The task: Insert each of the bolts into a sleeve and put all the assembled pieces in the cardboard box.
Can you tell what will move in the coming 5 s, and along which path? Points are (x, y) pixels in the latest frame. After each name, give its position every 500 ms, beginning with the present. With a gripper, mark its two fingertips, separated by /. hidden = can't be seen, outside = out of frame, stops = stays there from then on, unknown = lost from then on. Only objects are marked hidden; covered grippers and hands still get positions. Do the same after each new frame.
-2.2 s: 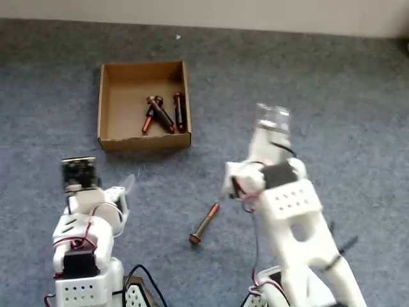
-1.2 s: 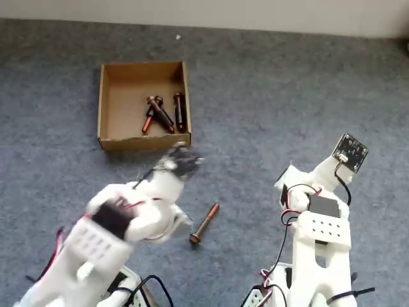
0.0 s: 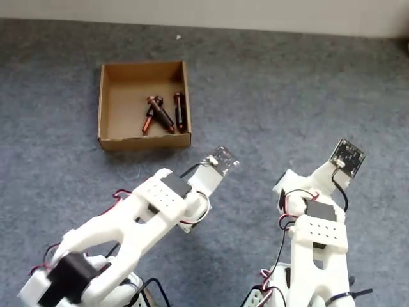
copper-coloured bolt: hidden (150, 168) (141, 170) (127, 172) (112, 175) (112, 175) (112, 175) (112, 175) (112, 175) (113, 174) (110, 173)
left gripper: (196, 216)/(190, 211) (168, 185)/(158, 184) (146, 172)/(137, 174) (128, 171)/(123, 176) (110, 170)/(109, 178) (112, 172)/(96, 178) (114, 176)/(94, 172) (117, 184)/(107, 163) (120, 184)/(116, 165) (120, 178)/(119, 169) (120, 176)/(118, 167)

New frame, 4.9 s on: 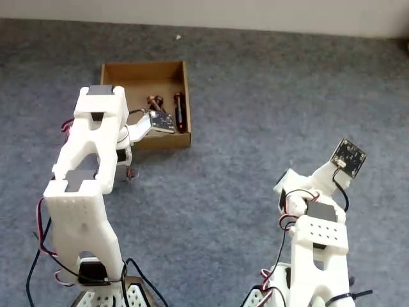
copper-coloured bolt: (111, 175) (108, 168) hidden hidden (144, 147) (164, 149) (166, 152) (169, 158) (193, 166) (218, 180) (214, 151)
black sleeve: hidden hidden hidden hidden (202, 182) (179, 190) (173, 181) (171, 164) (194, 168) (218, 182) (214, 153)
left gripper: (120, 179)/(119, 170) (123, 167)/(119, 160) (132, 162)/(125, 158) (139, 152)/(131, 150) (150, 144)/(139, 143) (171, 144)/(158, 141) (174, 146)/(160, 143) (178, 153)/(162, 150) (171, 154)/(138, 148) (140, 165)/(107, 166) (137, 186)/(109, 186)
right gripper: (288, 196)/(297, 203) (287, 193)/(296, 199) (284, 184)/(295, 189) (236, 179)/(251, 178) (193, 178)/(210, 171) (171, 190)/(185, 177) (166, 182)/(179, 166) (164, 169)/(182, 154) (185, 166)/(202, 154) (209, 177)/(226, 170) (204, 146)/(222, 140)

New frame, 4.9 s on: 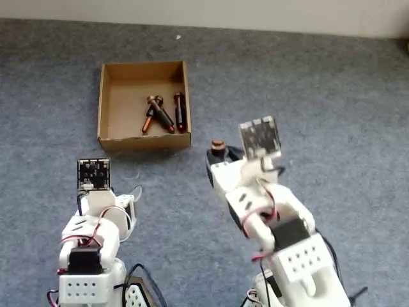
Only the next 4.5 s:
copper-coloured bolt: (218, 159) (196, 120) (183, 103) (174, 110) (169, 113) stops
black sleeve: (218, 161) (196, 121) (183, 103) (174, 111) (169, 114) stops
left gripper: (139, 186)/(109, 187) (126, 183)/(109, 182) (118, 182)/(109, 180) (118, 182)/(109, 180) (118, 182)/(109, 180) (118, 182)/(109, 180) (118, 182)/(109, 180) (119, 188)/(110, 186) (123, 207)/(114, 205) (127, 222)/(118, 220)
right gripper: (208, 153)/(227, 147) (189, 118)/(204, 113) (176, 103)/(190, 98) (172, 107)/(193, 100) (192, 135)/(213, 128) (229, 179)/(243, 174) (241, 199)/(251, 197) (240, 207)/(249, 205) (241, 217)/(249, 215) (242, 220)/(250, 219)

